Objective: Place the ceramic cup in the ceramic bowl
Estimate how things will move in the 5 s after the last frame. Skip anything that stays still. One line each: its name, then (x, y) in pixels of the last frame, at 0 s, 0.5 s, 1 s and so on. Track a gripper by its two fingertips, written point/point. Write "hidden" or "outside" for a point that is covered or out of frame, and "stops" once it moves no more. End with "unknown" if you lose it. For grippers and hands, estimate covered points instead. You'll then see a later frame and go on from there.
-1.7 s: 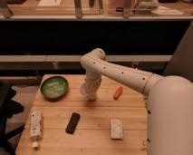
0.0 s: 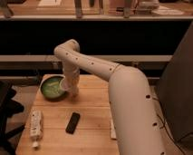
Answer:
white ceramic cup: (68, 86) (67, 85) (64, 78) (61, 78) (59, 79) (59, 80) (58, 81) (58, 82) (58, 83) stops
robot's right gripper: (76, 87)/(74, 87) (75, 87)/(73, 86) (72, 80)/(71, 79) (69, 77)/(68, 77) (67, 80)/(66, 79) (67, 82)/(66, 81) (67, 82)/(65, 82) (67, 83)/(65, 83) (68, 84)/(65, 83) (70, 85)/(63, 84) (73, 86)/(61, 84)

